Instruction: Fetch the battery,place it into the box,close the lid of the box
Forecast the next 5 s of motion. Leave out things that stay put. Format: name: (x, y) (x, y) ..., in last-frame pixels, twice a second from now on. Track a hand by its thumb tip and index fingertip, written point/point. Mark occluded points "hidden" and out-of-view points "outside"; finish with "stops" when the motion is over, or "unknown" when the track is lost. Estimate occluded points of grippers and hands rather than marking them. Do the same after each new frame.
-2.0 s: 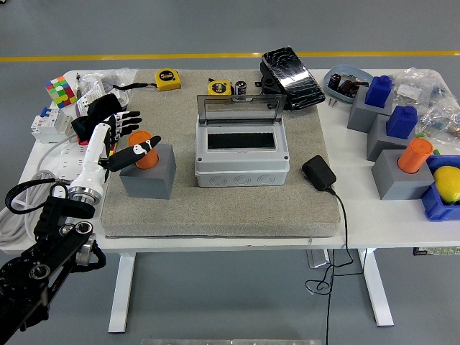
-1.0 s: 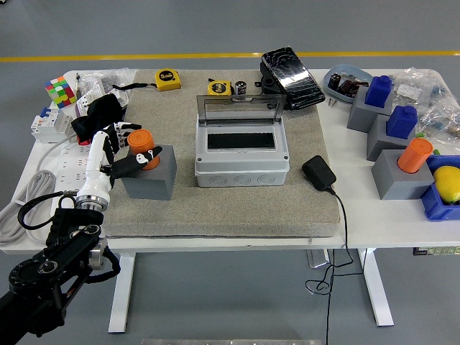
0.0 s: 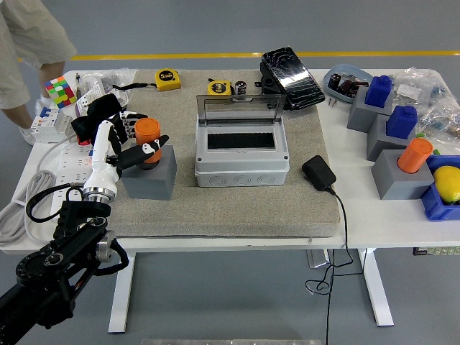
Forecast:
orange cylindrical battery: (148, 140) (180, 129) (222, 133) (234, 132) (238, 135) (238, 139) (229, 142) stops
transparent box lid: (241, 109) (241, 109) (241, 109) (241, 109) (241, 109) (241, 107) (241, 109) (241, 109) (241, 110) (241, 116) (241, 126)
white and black robot hand: (167, 137)/(147, 116) (202, 136)/(188, 106) (240, 150)/(238, 108) (248, 148)/(253, 105) (251, 151)/(258, 108) (254, 147)/(265, 102) (269, 136)/(274, 87) (253, 124)/(258, 70) (243, 139)/(241, 84) (247, 157)/(250, 106) (257, 176)/(262, 125)
human hand on the left: outside (87, 11)/(89, 22) (106, 40)/(104, 47) (131, 39)/(127, 45) (151, 41)/(145, 46) (153, 49)/(148, 54) (148, 50)/(143, 55) (149, 52)/(144, 57) (149, 54)/(145, 59) (151, 54)/(146, 59) (149, 47)/(144, 52)
human hand on the right: outside outside (251, 18)/(254, 29) (269, 85)/(283, 110) (271, 114)/(286, 136) (272, 115)/(287, 136) (272, 115)/(287, 136) (271, 115)/(287, 135) (271, 114)/(286, 135) (273, 109)/(287, 135) (271, 113)/(286, 133)

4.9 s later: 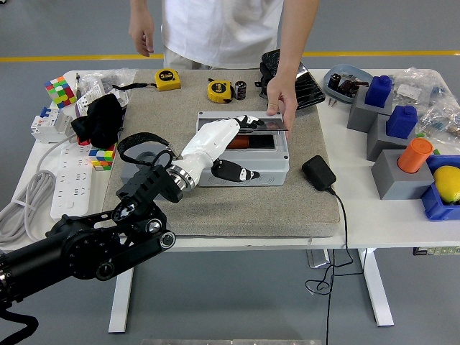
transparent box lid: (241, 124) (241, 133) stops
white and black robot hand: (259, 175)/(264, 123) (252, 183)/(255, 135) (249, 179)/(248, 130) (224, 159)/(213, 113) (180, 136)/(162, 96) (150, 128)/(128, 93) (123, 115)/(99, 83) (115, 115)/(90, 84) (109, 115)/(85, 86) (107, 119)/(83, 89) (109, 120)/(84, 91)
human hand on the left: (152, 52)/(147, 56) (137, 30)/(131, 36) outside outside outside outside outside outside outside outside outside
human hand on the right: (271, 113)/(286, 134) (270, 114)/(286, 132) (209, 73)/(216, 82) outside outside outside outside outside outside outside outside

